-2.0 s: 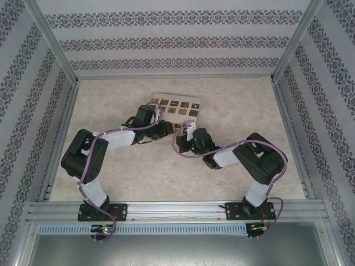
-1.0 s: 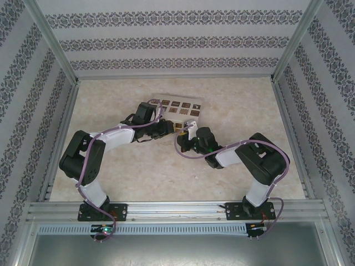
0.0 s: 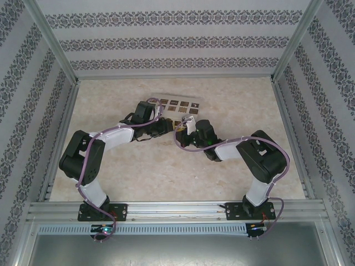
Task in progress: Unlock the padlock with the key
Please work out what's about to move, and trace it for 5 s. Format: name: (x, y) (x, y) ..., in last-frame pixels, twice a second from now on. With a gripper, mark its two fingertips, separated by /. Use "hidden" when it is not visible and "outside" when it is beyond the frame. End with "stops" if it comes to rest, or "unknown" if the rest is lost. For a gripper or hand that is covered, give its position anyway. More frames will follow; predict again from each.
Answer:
robot's left gripper: (172, 130)/(174, 129) (171, 132)/(174, 131) (173, 137)/(178, 135) (163, 134)/(169, 131) (154, 131)/(159, 128) (153, 133)/(159, 130) (155, 133)/(159, 129) (159, 135)/(163, 130) (163, 135)/(166, 131) (166, 134)/(170, 129) (169, 133)/(172, 129)
robot's right gripper: (176, 132)/(176, 132) (175, 133)/(176, 133) (179, 137)/(179, 137) (180, 137)/(180, 137) (180, 137)/(180, 137) (180, 138)/(180, 138) (178, 137)/(178, 137) stops

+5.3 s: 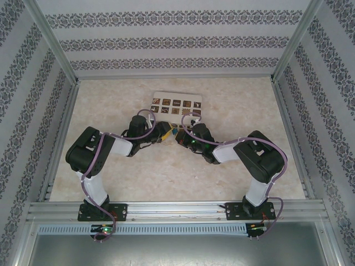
robot's right gripper: (177, 135)/(177, 136) (176, 135)/(177, 135) (176, 134)/(176, 134) (176, 134)/(176, 134) (175, 133)/(175, 133) (175, 133)/(175, 134) (175, 133)/(175, 133) (175, 132)/(178, 134) (182, 129)/(189, 131) (178, 137)/(189, 128) (182, 138)/(193, 122)

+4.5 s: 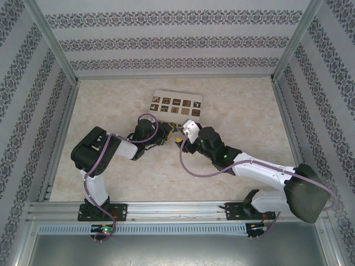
robot's right gripper: (178, 137)/(189, 127) (182, 138)/(193, 122) (180, 143)/(185, 131) (178, 143)/(182, 134) (175, 139)/(178, 132) (176, 137)/(177, 134) (175, 136)/(176, 133) (175, 133)/(175, 133) (180, 129)/(180, 129) (178, 131)/(182, 125) (178, 135)/(180, 129)

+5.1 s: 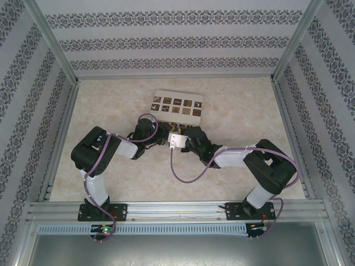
small blue padlock with key: (176, 130) (175, 130) hidden hidden hidden hidden hidden (177, 127) (186, 132) (189, 135) (188, 136)
robot's left gripper: (173, 129)/(174, 128) (173, 129)/(174, 128) (173, 129)/(174, 128) (173, 129)/(173, 127) (172, 128)/(173, 127) (172, 127)/(173, 126) (173, 127)/(173, 126) (171, 124)/(173, 120) (158, 118)/(162, 114) (150, 116)/(156, 113) (145, 115)/(152, 112)
robot's right gripper: (178, 136)/(180, 130) (177, 135)/(178, 130) (177, 136)/(177, 132) (176, 133)/(176, 131) (177, 131)/(177, 131) (176, 129)/(176, 129) (177, 130)/(177, 130) (181, 133)/(182, 133) (187, 136)/(187, 136) (191, 140)/(191, 140) (192, 142)/(192, 142)

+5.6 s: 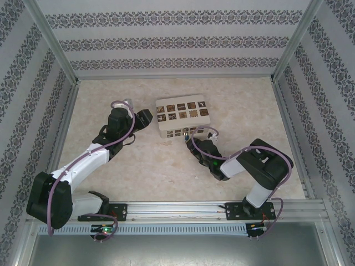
robot's left gripper: (143, 116)/(150, 113) (137, 116)/(146, 111) (144, 115)/(154, 110) (163, 109)/(171, 107) (172, 116)/(179, 114) (170, 120)/(177, 119) stops
robot's right gripper: (190, 140)/(194, 144) (190, 133)/(203, 140) (191, 132)/(205, 136) (189, 135)/(201, 139) (187, 135)/(200, 139) (185, 133)/(195, 136) (181, 134)/(190, 136) (179, 131)/(188, 133) (178, 132)/(185, 133) (180, 131)/(184, 132) (182, 131)/(184, 132)

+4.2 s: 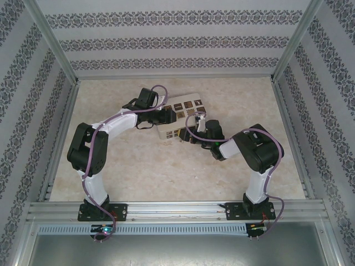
small blue padlock with key: (182, 139) (182, 139) (183, 139) (183, 138) (183, 138) (184, 137) (184, 136) (185, 134) (188, 132) (194, 133) (199, 132)
robot's right gripper: (179, 131)/(184, 133) (181, 131)/(184, 132) (182, 131)/(184, 132) (184, 131)/(184, 132) (184, 131)/(184, 131) (187, 130)/(187, 130) (188, 129)/(188, 130) (189, 128)/(189, 128) (191, 127)/(191, 127) (198, 128)/(198, 128) (205, 128)/(205, 128)

